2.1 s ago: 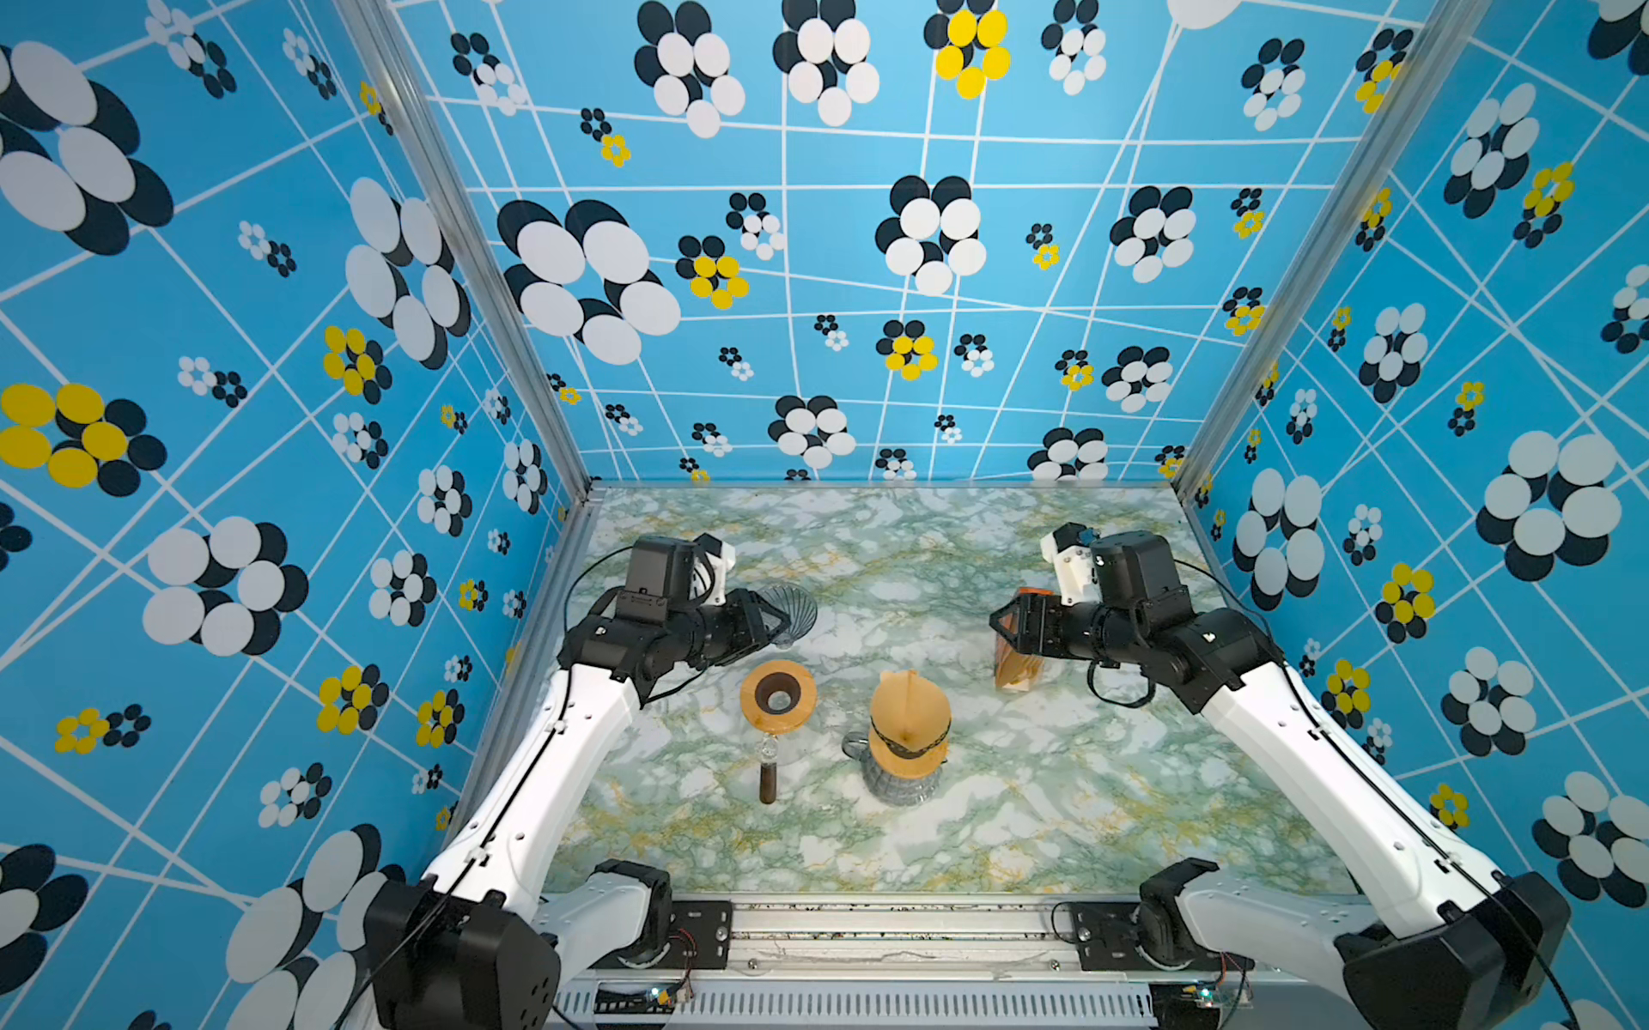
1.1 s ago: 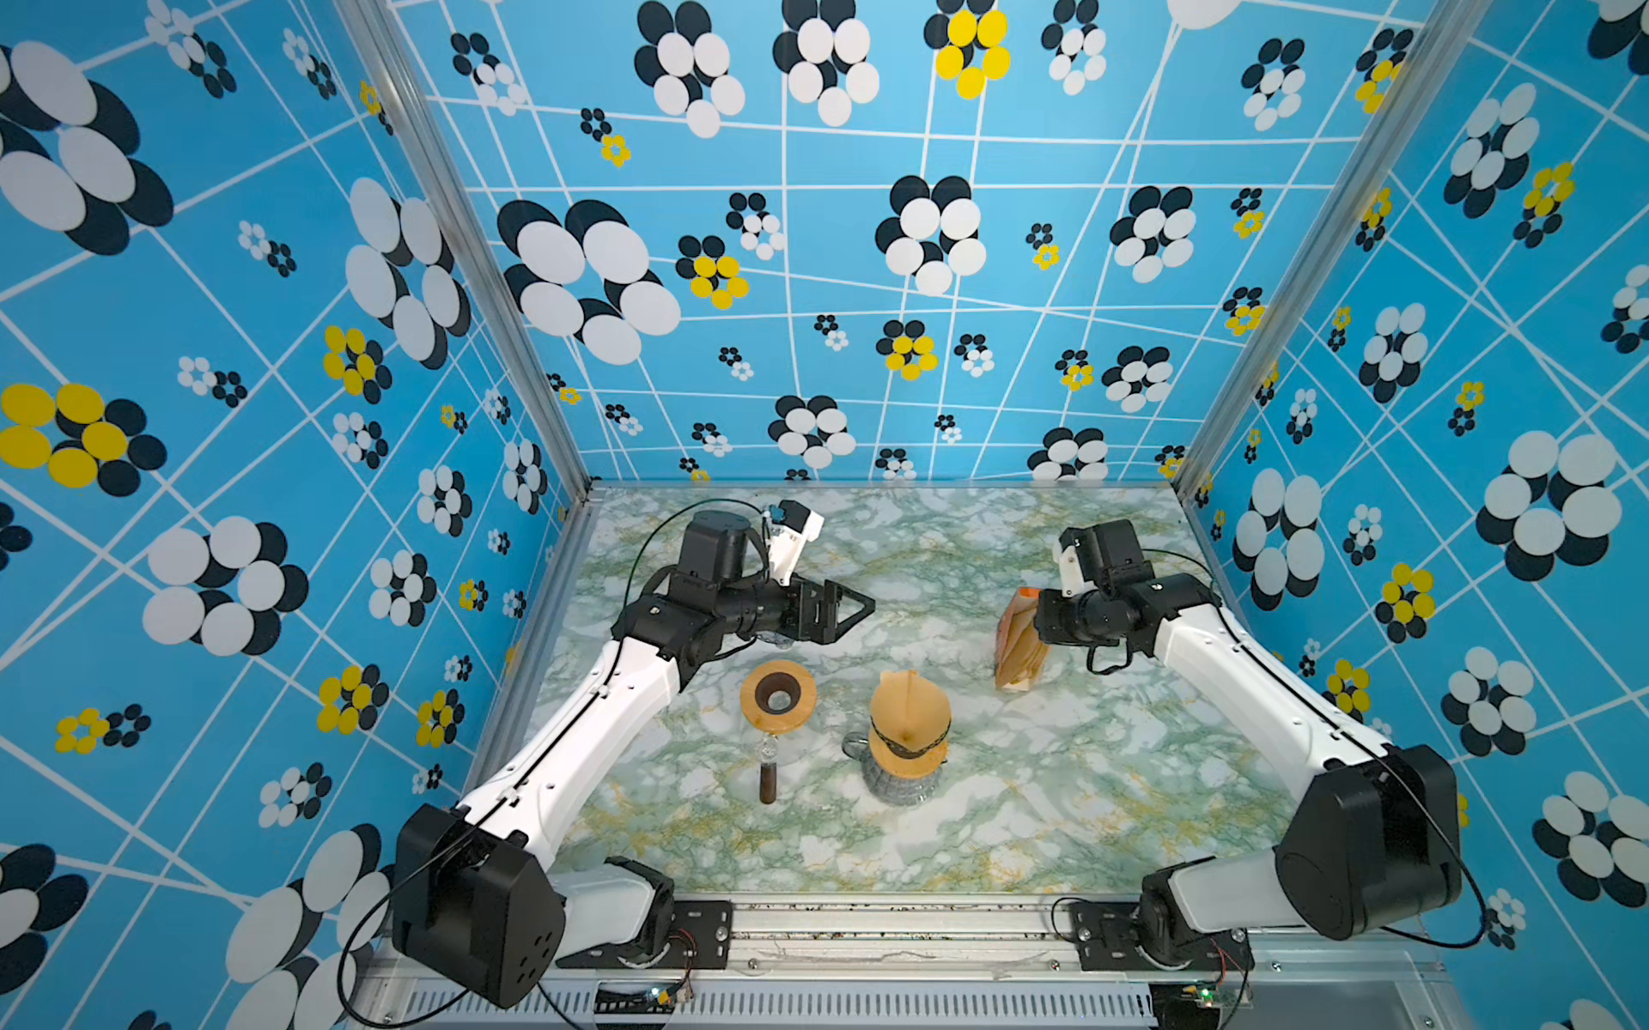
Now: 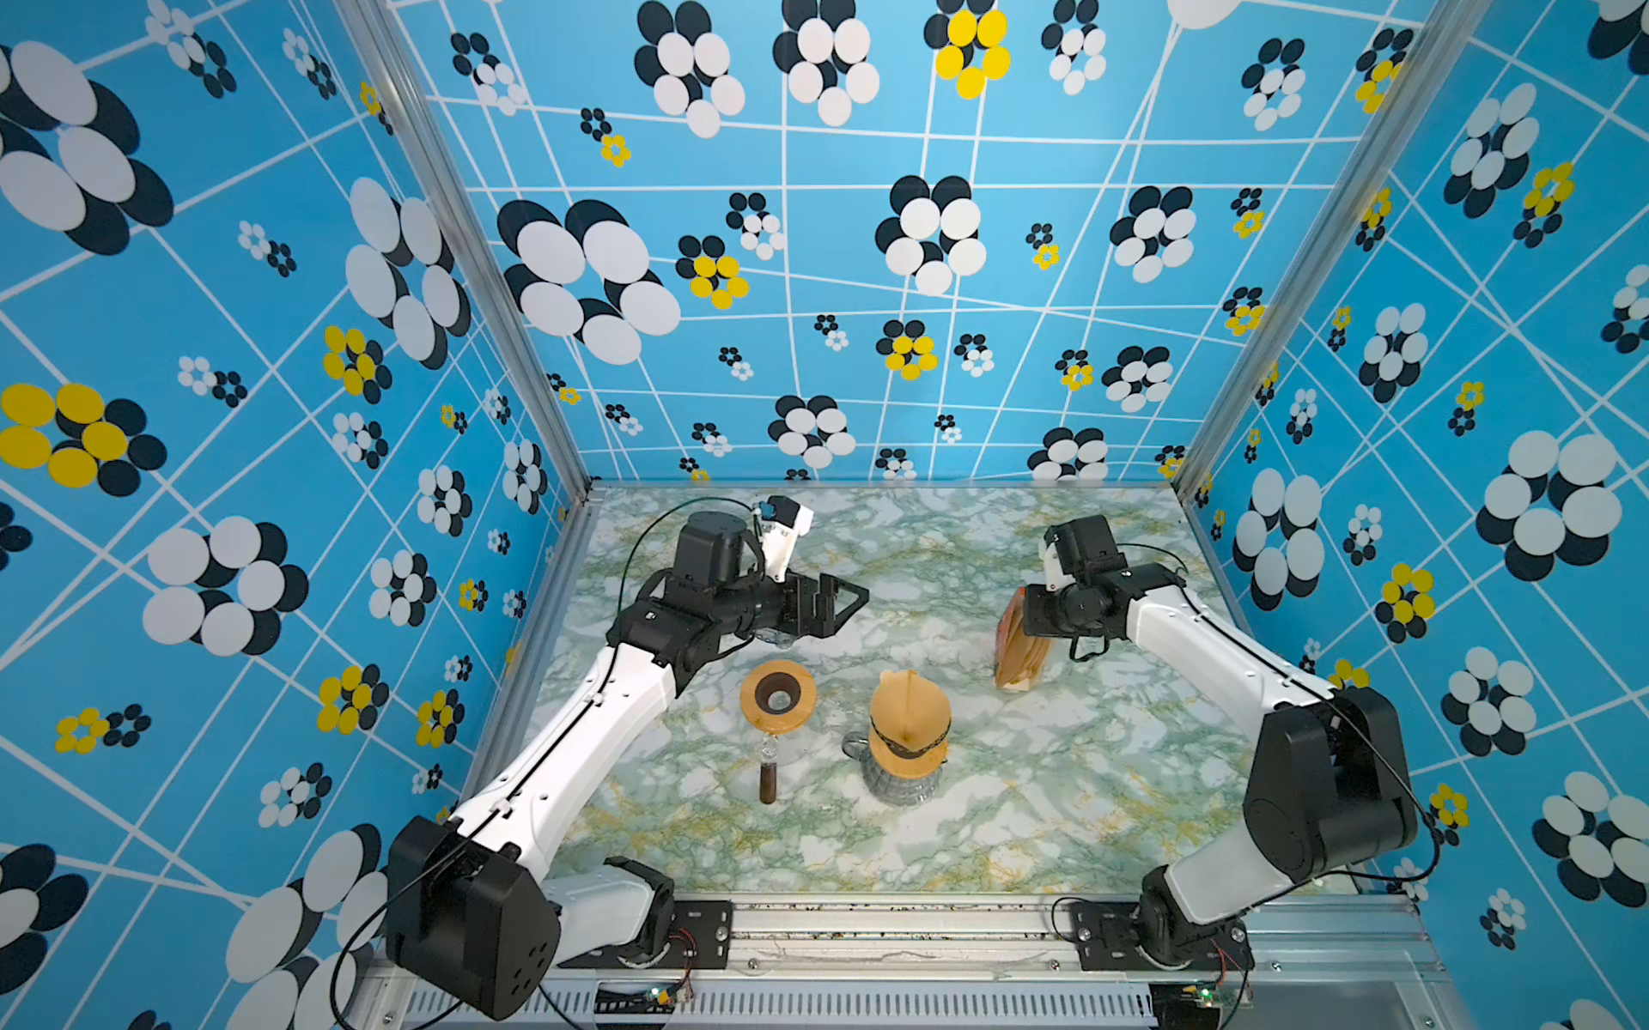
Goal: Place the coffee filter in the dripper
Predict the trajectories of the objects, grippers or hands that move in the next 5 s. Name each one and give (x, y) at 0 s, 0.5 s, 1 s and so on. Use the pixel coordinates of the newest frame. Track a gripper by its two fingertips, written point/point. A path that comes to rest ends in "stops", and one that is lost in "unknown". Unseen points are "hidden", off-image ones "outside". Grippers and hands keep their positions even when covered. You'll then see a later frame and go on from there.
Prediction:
brown paper coffee filter: (1023, 639) (1021, 611) (970, 584) (867, 580) (892, 604) (1006, 594) (1027, 620) (1026, 631) stops
robot's left gripper: (818, 585)/(867, 595) (816, 582)/(866, 597) (776, 603)/(831, 617) (696, 645)/(752, 639) (706, 659)/(759, 639) (739, 623)/(782, 615) (737, 627)/(782, 618) (723, 637)/(772, 617) (716, 646)/(765, 617) (725, 643)/(761, 617) (739, 623)/(761, 607)
robot's right gripper: (1033, 618)/(1036, 618) (1046, 599)/(1047, 600) (995, 544)/(997, 544) (865, 573)/(866, 572) (891, 583)/(892, 582) (1039, 577)/(1040, 577) (1041, 596)/(1043, 596) (1043, 605)/(1045, 606) (1031, 607)/(1049, 607) (1011, 617)/(1051, 620) (1001, 641)/(1047, 642)

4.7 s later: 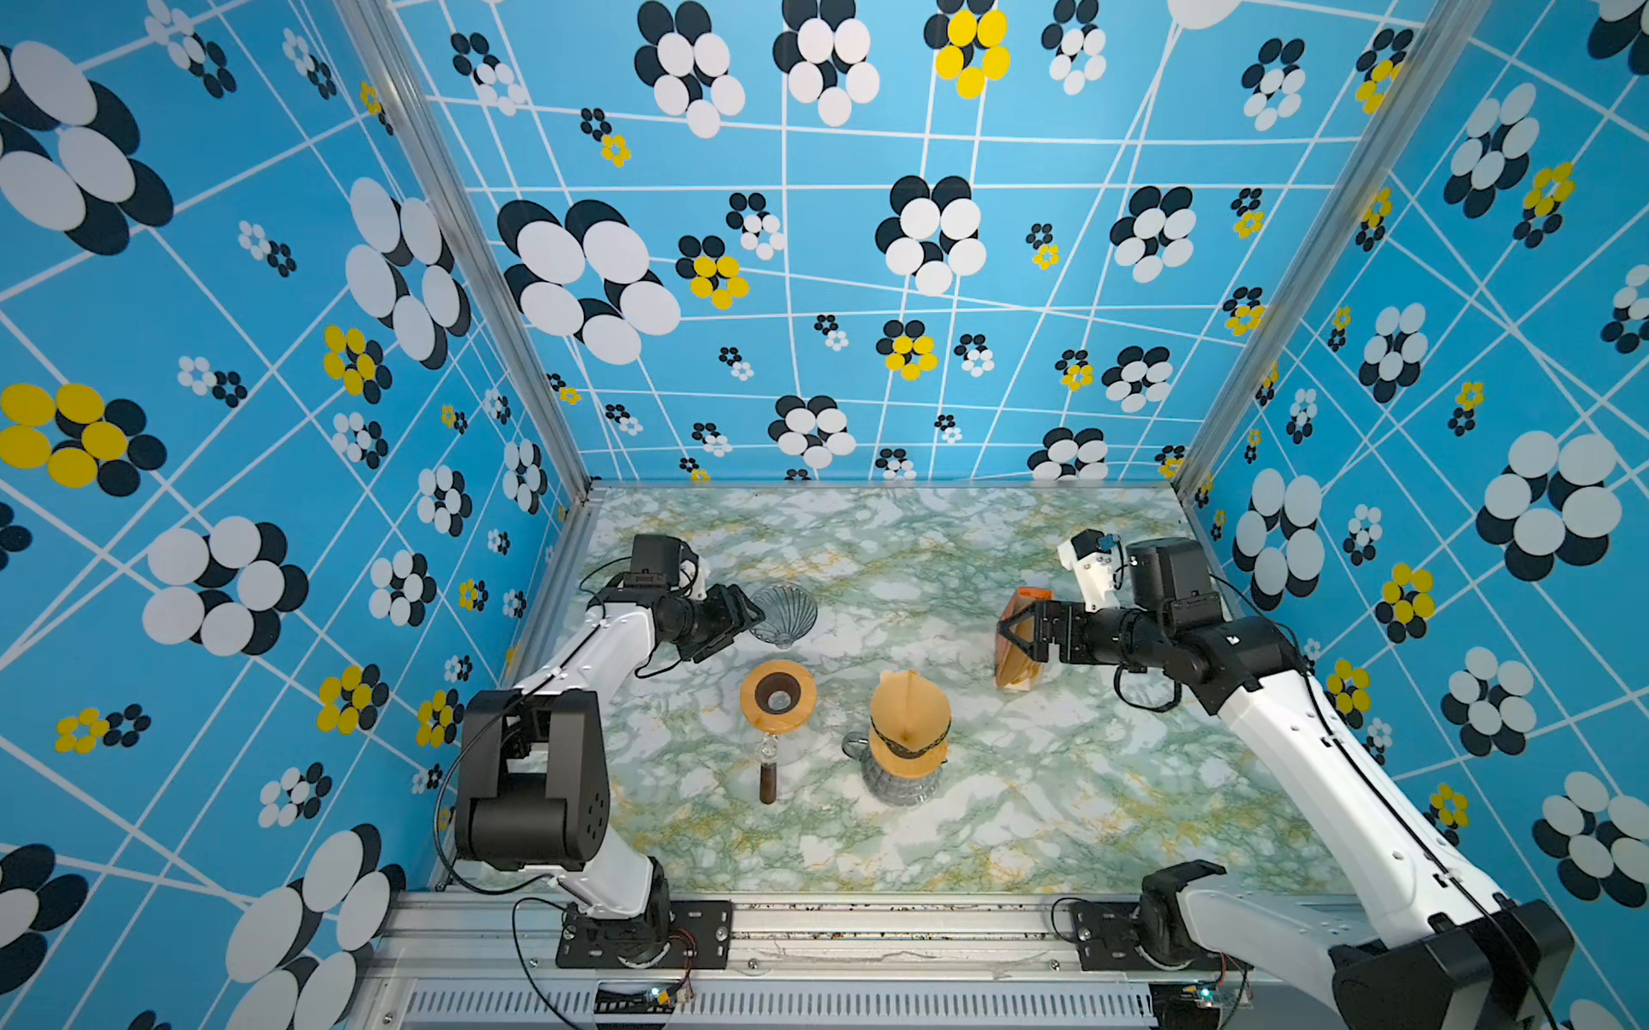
ribbed glass dripper: (781, 613) (781, 613) (781, 613) (781, 613) (772, 598) (760, 590) (761, 621) (776, 659) (782, 669) stops
robot's left gripper: (733, 637)/(763, 615) (744, 628)/(765, 614) (749, 630)/(763, 622) (753, 627)/(760, 623) (750, 616)/(754, 614) (723, 589)/(727, 587) (725, 632)/(729, 630) (744, 673)/(748, 671) (751, 680)/(755, 679) stops
robot's right gripper: (1001, 627)/(1051, 631) (1002, 645)/(1046, 646) (1003, 653)/(1047, 653) (1003, 656)/(1047, 657) (1005, 655)/(1051, 656) (1005, 658)/(1047, 657) (1006, 664)/(1047, 663) (1000, 670)/(1030, 666) (1000, 659)/(1020, 653) stops

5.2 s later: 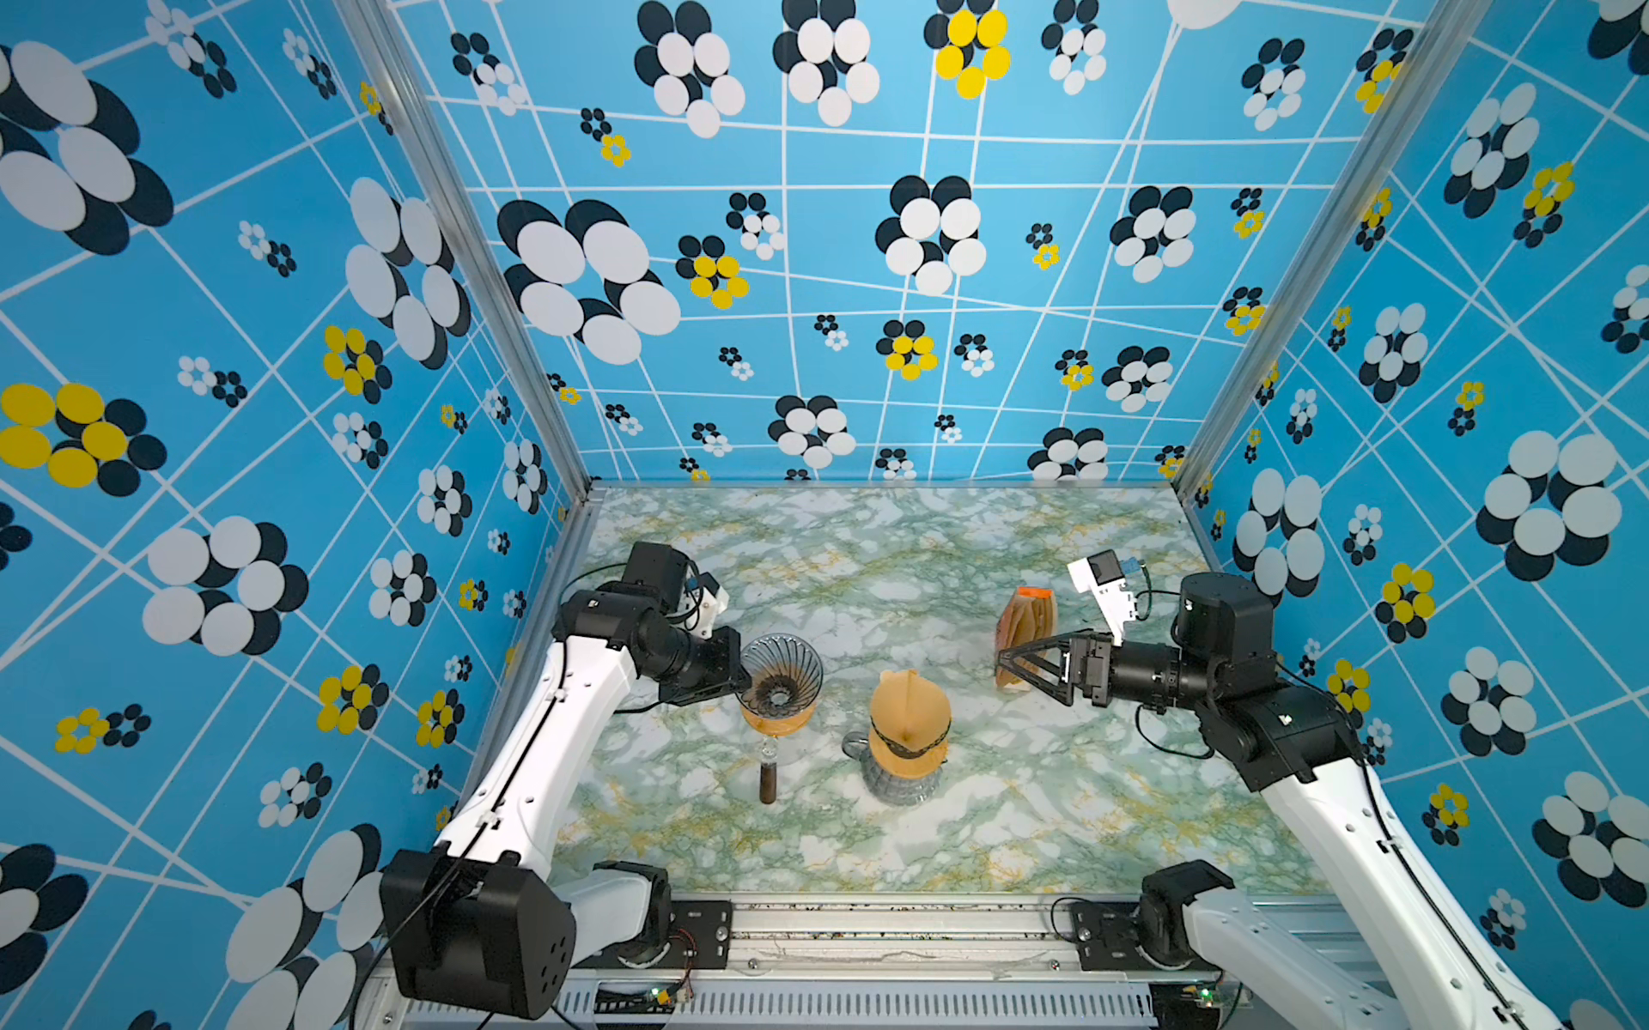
brown paper coffee filter: (1023, 639) (1023, 639) (1023, 639) (1023, 639) (1023, 639) (1023, 639) (1023, 639) (1023, 639) (1028, 613) (944, 591) (879, 614)
robot's left gripper: (746, 685)/(751, 683) (745, 687)/(750, 685) (738, 687)/(756, 682) (719, 656)/(778, 641) (788, 638)/(840, 646) (804, 649)/(857, 659) (803, 648)/(856, 658) (803, 648)/(856, 657) (792, 643)/(848, 653) (740, 635)/(804, 650) (703, 654)/(772, 666)
robot's right gripper: (1000, 657)/(1021, 651) (999, 657)/(1020, 652) (998, 659)/(1021, 656) (1016, 642)/(1046, 645) (1039, 620)/(1055, 621) (1036, 624)/(1047, 624) (1025, 615)/(1034, 615) (1026, 617)/(1027, 617) (1043, 582)/(1045, 582) (967, 555)/(969, 555) (858, 609)/(860, 608)

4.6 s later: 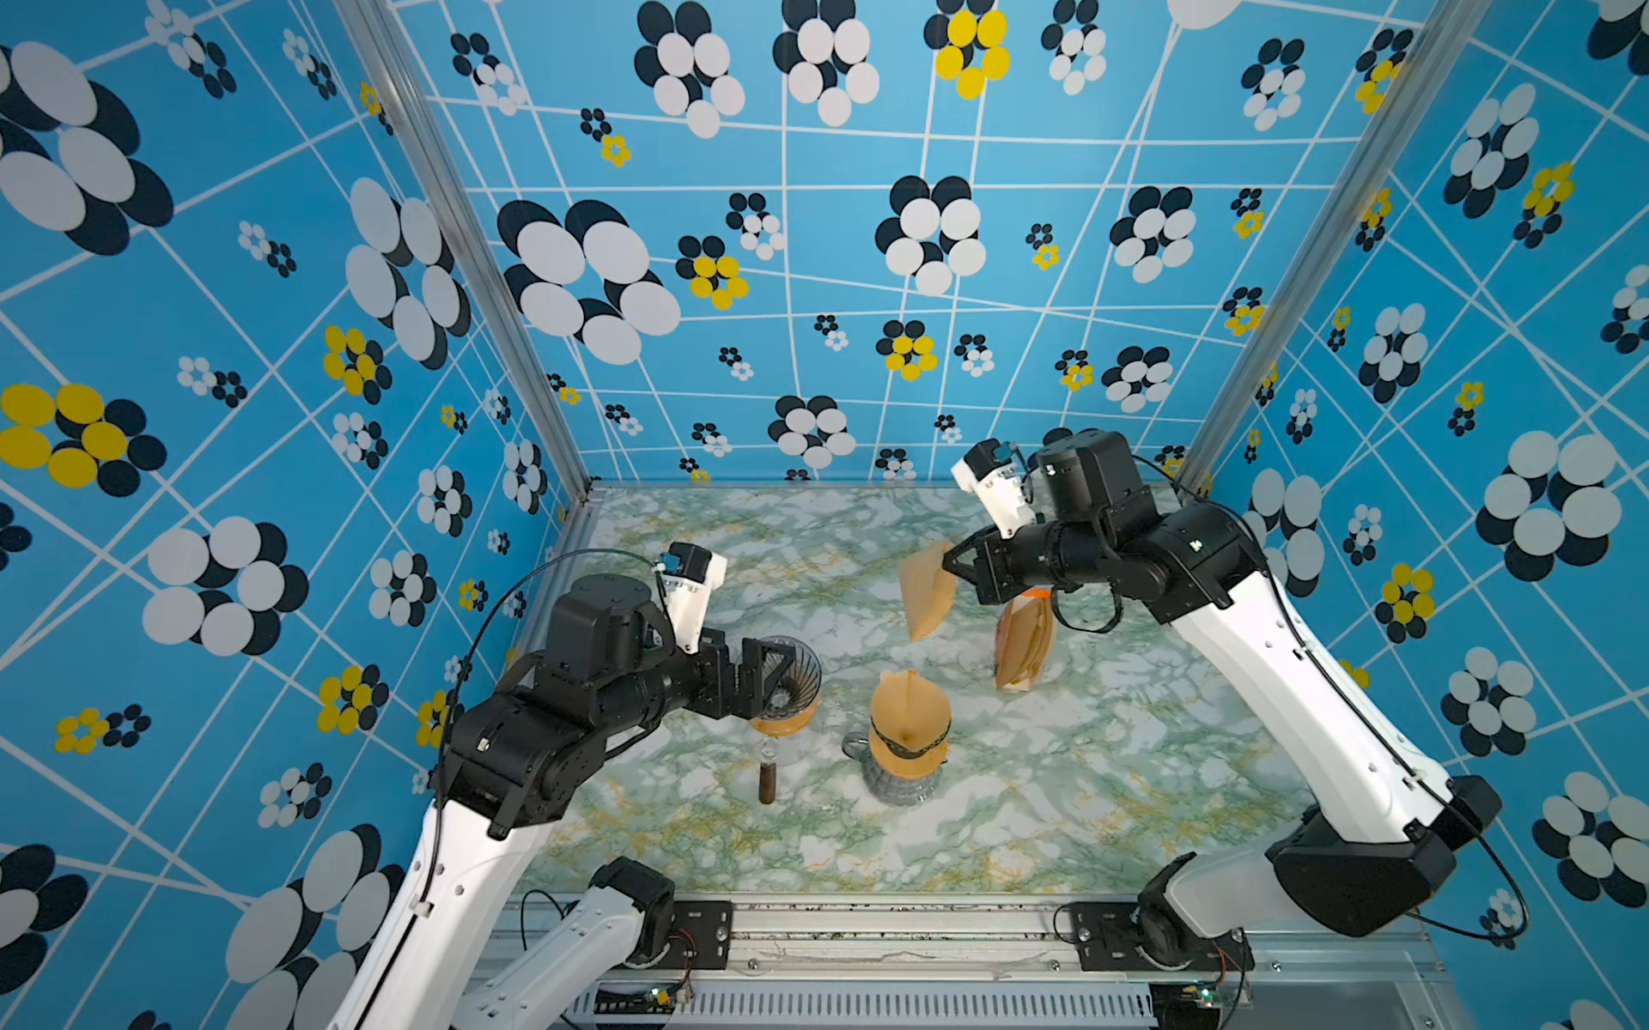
brown paper coffee filter: (928, 587) (866, 620) (805, 654) (781, 669) stops
robot's left gripper: (726, 638)/(793, 654) (703, 655)/(772, 668) (702, 665)/(771, 677) (697, 669)/(768, 677) (695, 673)/(766, 670) (715, 684)/(780, 674) (704, 686)/(769, 671) (695, 695)/(760, 678) (692, 693)/(756, 676) (693, 692)/(756, 674) (708, 684)/(767, 666)
robot's right gripper: (944, 563)/(945, 562) (841, 616)/(842, 615) (801, 632)/(806, 629) (793, 642)/(822, 628) (782, 657)/(836, 621) (790, 663)/(845, 623) (797, 672)/(849, 630) (795, 674)/(847, 632) (795, 681)/(845, 638) (793, 677)/(843, 634) (786, 662)/(838, 624)

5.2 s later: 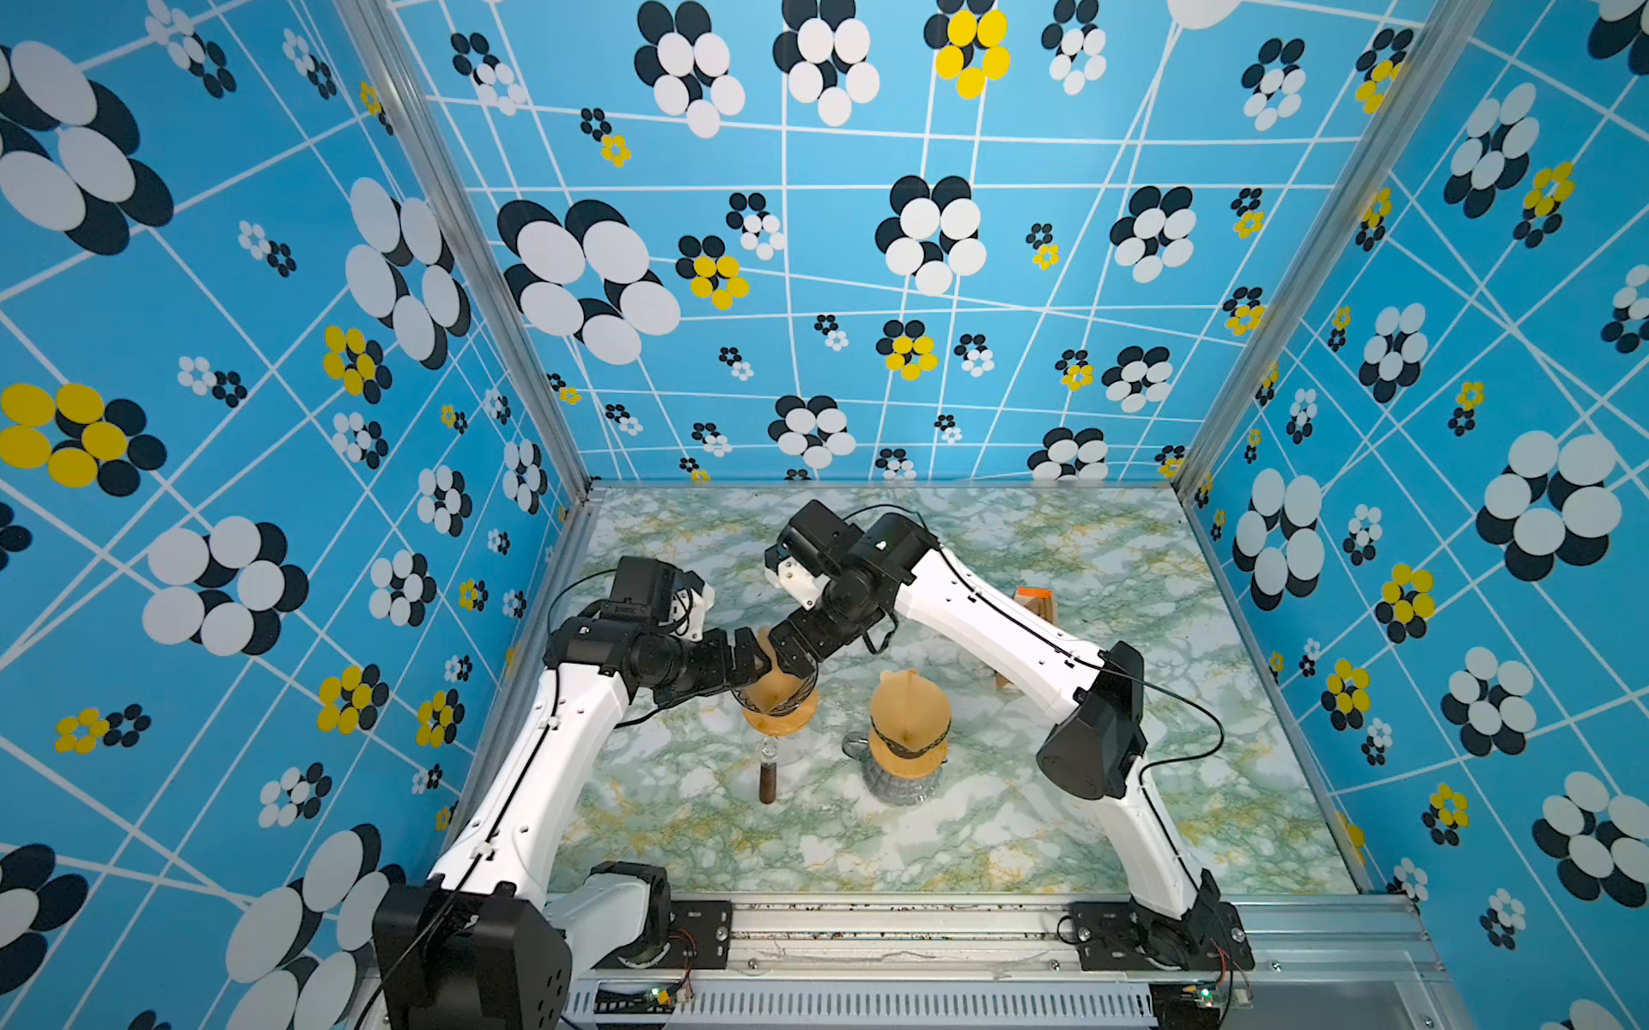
robot's right gripper: (784, 666)/(835, 628) (782, 667)/(834, 630) (783, 671)/(834, 634) (783, 675)/(834, 638) (785, 676)/(836, 639) (778, 670)/(833, 640) (785, 680)/(843, 655) stops

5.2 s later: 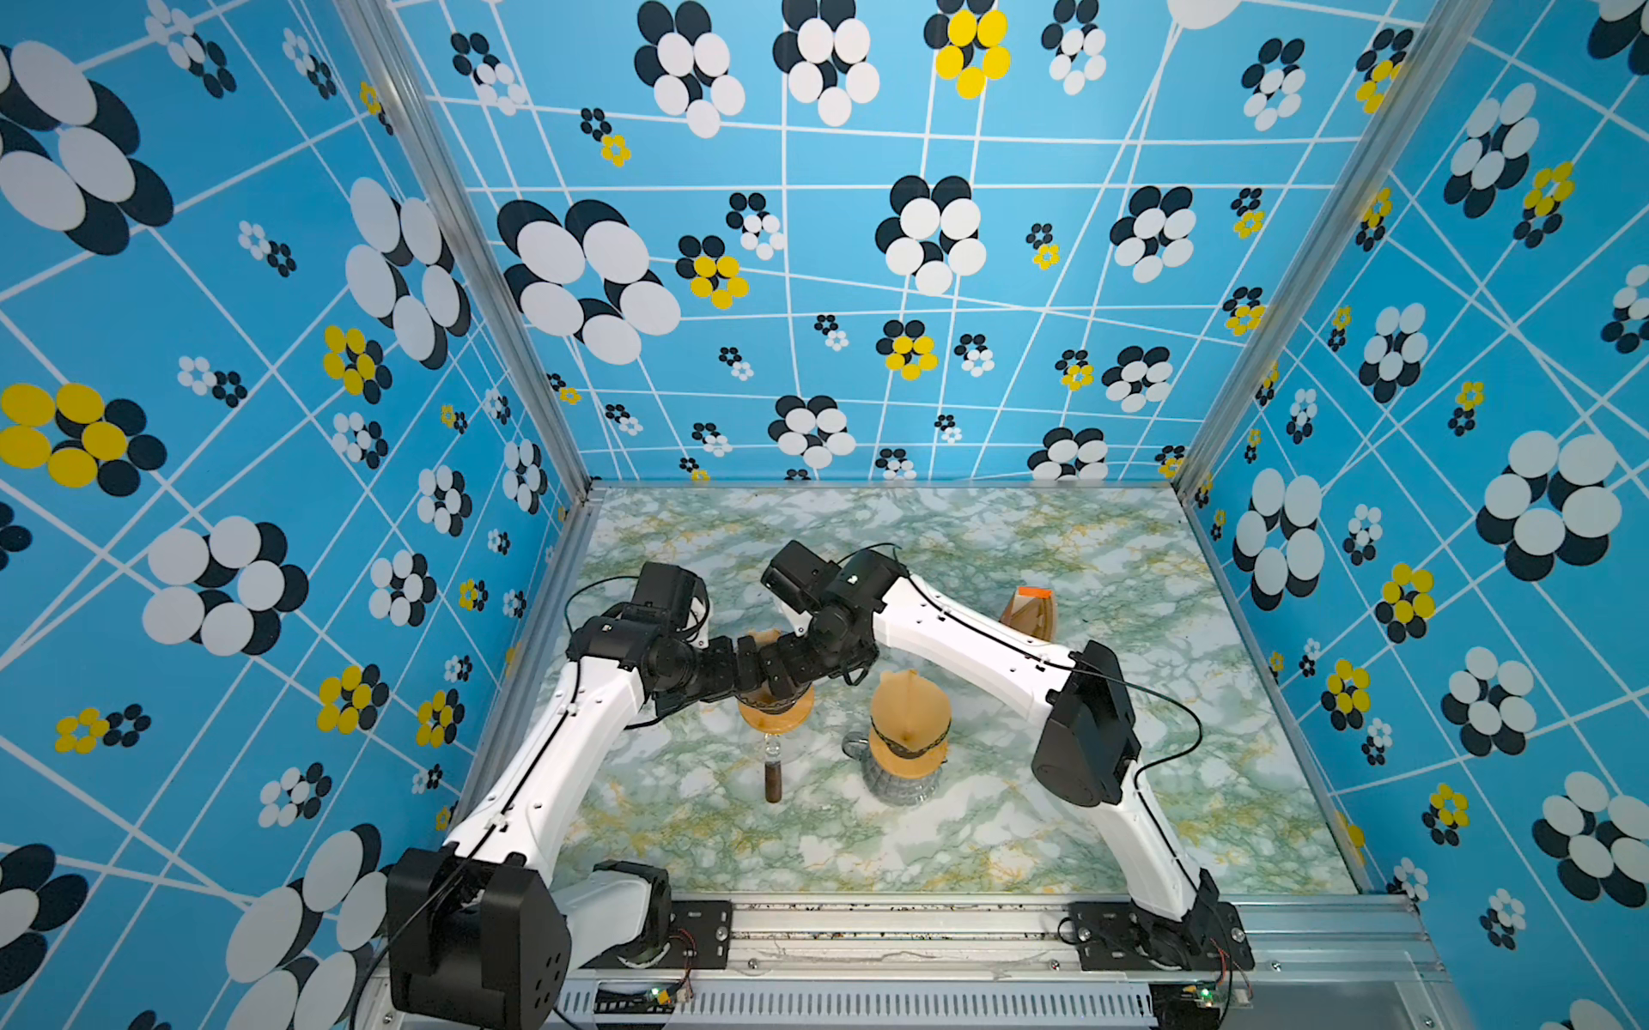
robot's left gripper: (702, 694)/(764, 675) (701, 697)/(764, 678) (703, 694)/(765, 676) (696, 673)/(759, 655) (678, 638)/(745, 628) (641, 587)/(711, 579) (632, 611)/(699, 604) (638, 628)/(703, 623) (658, 623)/(721, 628) stops
robot's right gripper: (773, 690)/(833, 666) (770, 681)/(830, 658) (770, 642)/(829, 622) (804, 642)/(862, 615) (886, 626)/(951, 598) (981, 615)/(1054, 592) (1050, 622)/(1123, 619) (1070, 632)/(1141, 640) (1089, 630)/(1156, 647) (1104, 617)/(1168, 638) (1093, 610)/(1155, 625)

